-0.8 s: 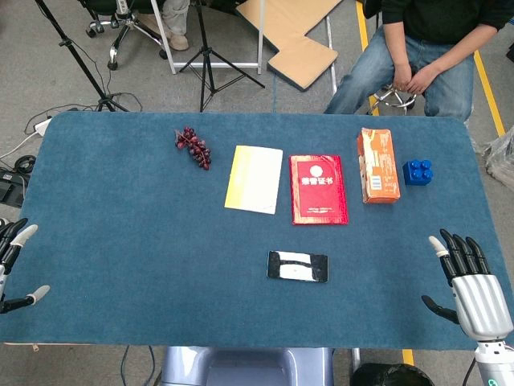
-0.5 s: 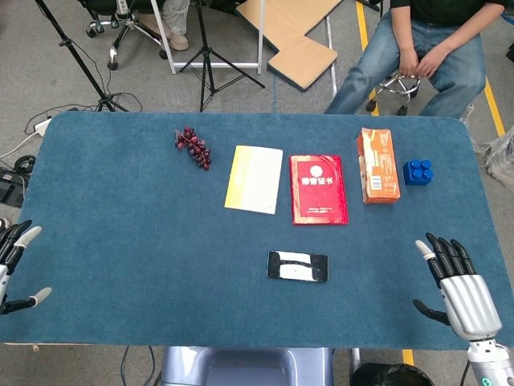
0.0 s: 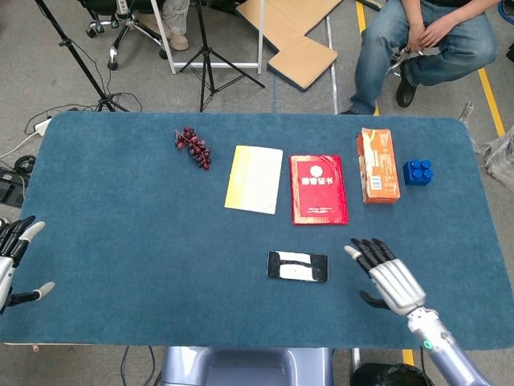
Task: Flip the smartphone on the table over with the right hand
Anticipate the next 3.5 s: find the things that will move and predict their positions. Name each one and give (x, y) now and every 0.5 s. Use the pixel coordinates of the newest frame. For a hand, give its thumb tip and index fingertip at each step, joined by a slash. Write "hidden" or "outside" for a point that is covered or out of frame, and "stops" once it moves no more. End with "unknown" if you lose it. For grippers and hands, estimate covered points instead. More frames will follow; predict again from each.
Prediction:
smartphone with light blue back: (298, 266) (298, 266) (298, 266) (298, 266) (297, 274) (297, 283) (303, 270) (306, 264)
right robot hand: (360, 292)/(345, 247) (324, 285)/(305, 250) (301, 280)/(280, 253) (300, 279)/(280, 253) (299, 287)/(281, 262) (302, 289)/(285, 269) (310, 263)/(296, 245) (325, 246)/(310, 223)
human hand on the left: (422, 45)/(417, 52) (436, 39)/(433, 47) (451, 35)/(449, 44) (458, 36)/(454, 43) (449, 34)/(444, 42) (442, 29)/(436, 37) (437, 26)/(431, 36) (440, 20)/(434, 29)
human hand on the right: (425, 35)/(420, 44) (433, 34)/(428, 43) (450, 29)/(446, 38) (467, 21)/(465, 31) outside outside outside outside

